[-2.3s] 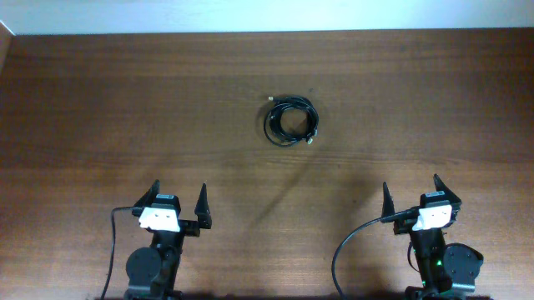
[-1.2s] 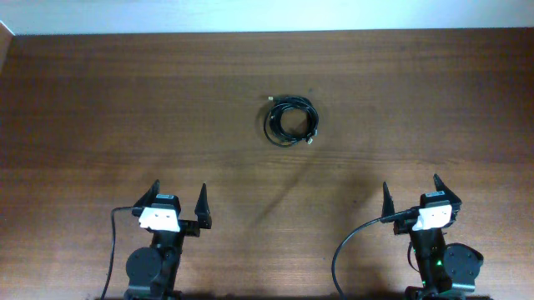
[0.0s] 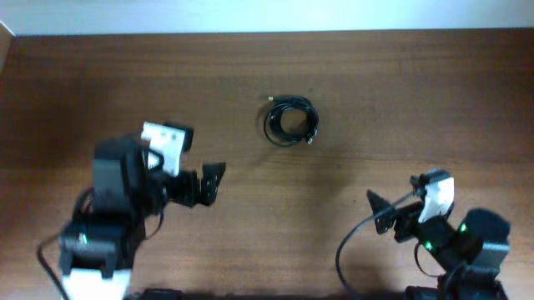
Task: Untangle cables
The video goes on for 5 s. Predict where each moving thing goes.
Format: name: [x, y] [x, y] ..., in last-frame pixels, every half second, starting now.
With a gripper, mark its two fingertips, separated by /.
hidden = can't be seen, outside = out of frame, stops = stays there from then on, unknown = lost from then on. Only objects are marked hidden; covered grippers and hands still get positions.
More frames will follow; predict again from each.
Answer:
long black cable: [291, 120] [291, 120] [291, 120] [291, 120] [291, 120] [291, 120] [291, 120] [295, 110] [306, 86] [316, 62] [307, 61]
short black cable: [292, 121] [292, 121] [292, 121] [292, 121] [292, 121] [292, 121] [292, 121] [296, 112] [306, 89] [316, 65] [307, 67]
robot's left gripper: [183, 154]/[225, 165] [221, 100]/[262, 118] [253, 91]/[287, 107] [246, 108]/[281, 122] [268, 128]/[300, 143] [248, 122]/[283, 126] [257, 126]/[291, 122] [272, 130]/[277, 130] [285, 98]/[286, 98] [282, 63]/[284, 63] [273, 60]/[274, 60]
robot's right gripper: [370, 192]/[409, 179] [378, 171]/[419, 159] [402, 160]/[454, 145] [401, 163]/[453, 148] [399, 165]/[451, 150] [399, 166]/[450, 150] [399, 166]/[450, 150] [398, 167]/[448, 151] [397, 167]/[447, 151] [365, 154]/[401, 134] [332, 132]/[363, 92]

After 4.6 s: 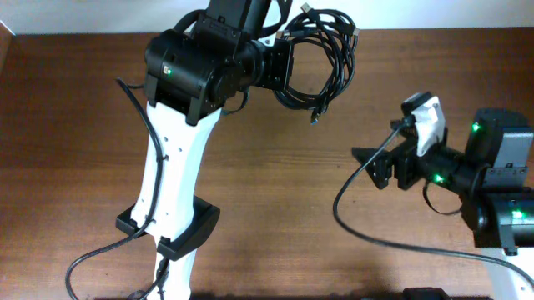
long black cable: [318, 57] [304, 62] [272, 76] [307, 87] [328, 94] [295, 92] [212, 88] [165, 80] [295, 80] [293, 97] [285, 114]
short black cable: [318, 61] [304, 68] [274, 81] [307, 92] [327, 98] [288, 97] [195, 93] [159, 83] [294, 81] [292, 98] [283, 116]
robot's left gripper: [280, 62]/[282, 62] [260, 63]/[262, 63] [235, 76]/[237, 76] [290, 91]/[291, 91] [291, 87]/[293, 88] [290, 87]/[292, 88] [119, 96]/[121, 95] [130, 85]/[132, 84] [251, 72]/[253, 73] [250, 72]/[252, 73] [272, 86]/[273, 86]
robot's right gripper: [353, 148]/[388, 122] [332, 131]/[362, 91] [341, 120]/[379, 88] [338, 116]/[377, 83] [359, 116]/[372, 104] [361, 113]/[361, 113] [455, 81]/[455, 81] [442, 83]/[442, 83] [349, 122]/[349, 122] [355, 120]/[356, 119] [381, 114]/[381, 114]

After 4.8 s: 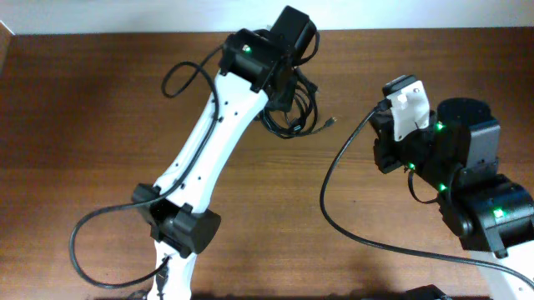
long black cable: [291, 108] [273, 125] [264, 133] [264, 133] [264, 133] [264, 133] [264, 133] [261, 135] [251, 136] [230, 127] [224, 110]
short black cable: [290, 109] [269, 130] [258, 142] [258, 142] [258, 142] [258, 142] [258, 142] [256, 142] [249, 141] [229, 133] [223, 114]
robot's left gripper: [264, 96]/[265, 96] [245, 84]/[289, 94] outside [174, 125]/[223, 127] [236, 181]/[253, 193] [213, 150]/[236, 178] [224, 155]/[240, 186] [232, 177]/[232, 177] [240, 118]/[240, 118] [228, 108]/[228, 108] [218, 77]/[218, 77]
robot's right gripper: [371, 117]/[371, 117] [383, 115]/[383, 115] [383, 117]/[383, 117] [383, 121]/[384, 121] [383, 131]/[384, 131] [380, 134]/[381, 133] [380, 136]/[381, 135] [380, 137]/[381, 136] [371, 138]/[372, 137] [305, 146]/[305, 146] [222, 127]/[254, 97]

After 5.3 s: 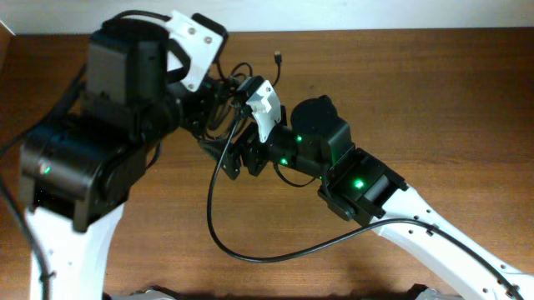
long black cable: [219, 103] [210, 108] [202, 113] [204, 107] [211, 102] [218, 102] [212, 103] [208, 102] [205, 106] [197, 107] [191, 105]
short black cable: [217, 107] [207, 112] [197, 117] [200, 111] [213, 105] [229, 104] [228, 104] [222, 106] [220, 111] [212, 112] [206, 112]
robot's left gripper: [206, 72]/[206, 72] [180, 75]/[180, 75] [180, 75]/[180, 75] [190, 70]/[190, 70] [234, 72]/[234, 72] [211, 58]/[211, 58] [200, 53]/[200, 53] [197, 52]/[197, 52] [187, 52]/[187, 52] [179, 52]/[179, 52] [174, 54]/[174, 54]
robot's right gripper: [201, 142]/[233, 105] [213, 130]/[246, 93] [193, 152]/[219, 118] [199, 143]/[233, 106] [240, 119]/[278, 86] [221, 106]/[260, 80] [207, 103]/[244, 86] [220, 100]/[220, 100] [197, 107]/[232, 89] [199, 111]/[224, 96] [204, 112]/[207, 110]

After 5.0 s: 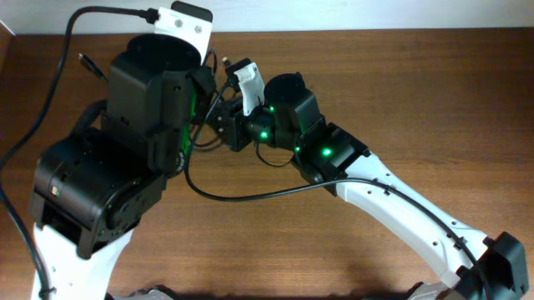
long black cable: [190, 105] [194, 114] [182, 111] [197, 102] [218, 91] [239, 80] [146, 155] [189, 125] [177, 139] [212, 135] [212, 135]
short black cable: [205, 112] [210, 119] [202, 117] [243, 102] [295, 84] [348, 66] [503, 129] [501, 204] stops
robot's left gripper: [174, 54]/[174, 54] [173, 55]/[173, 55] [159, 53]/[159, 53] [141, 50]/[141, 50] [141, 50]/[141, 50] [86, 69]/[86, 69] [22, 80]/[22, 80] [92, 66]/[92, 66] [204, 68]/[204, 68] [221, 72]/[221, 72] [217, 74]/[217, 74]
robot's right gripper: [200, 115]/[210, 108] [212, 123]/[237, 107] [209, 119]/[235, 100] [210, 127]/[235, 108] [212, 130]/[213, 130] [438, 50]/[438, 50] outside [513, 74]/outside [494, 85]/[528, 99] [517, 124]/outside outside

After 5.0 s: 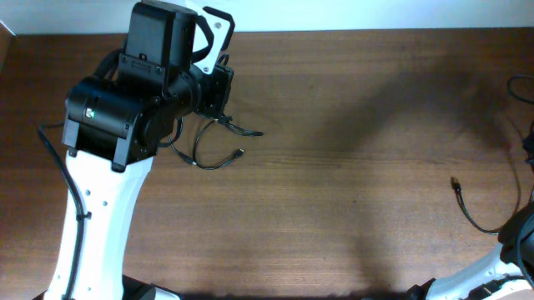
long black cable: [212, 135] [212, 135] [212, 135] [212, 135] [212, 135] [212, 135] [212, 135] [207, 136] [200, 138] [210, 131] [165, 165]
short black cable: [502, 204] [490, 195] [464, 160] [448, 124] [444, 102] [447, 85] [450, 69] stops
robot's left gripper: [217, 74]/[217, 74] [217, 74]/[217, 74] [218, 75]/[218, 75] [228, 82]/[228, 82] [238, 89]/[238, 89] [249, 92]/[249, 92] [255, 94]/[255, 94] outside [185, 63]/[185, 63] [131, 68]/[131, 68] [99, 69]/[99, 69]
robot's right gripper: outside [506, 143]/[522, 153] [516, 126]/[517, 126] [494, 34]/[495, 34] [470, 107]/[471, 107] outside [458, 12]/[503, 15] outside [383, 21]/[430, 9] [278, 76]/[315, 54] [220, 155]/[247, 126]

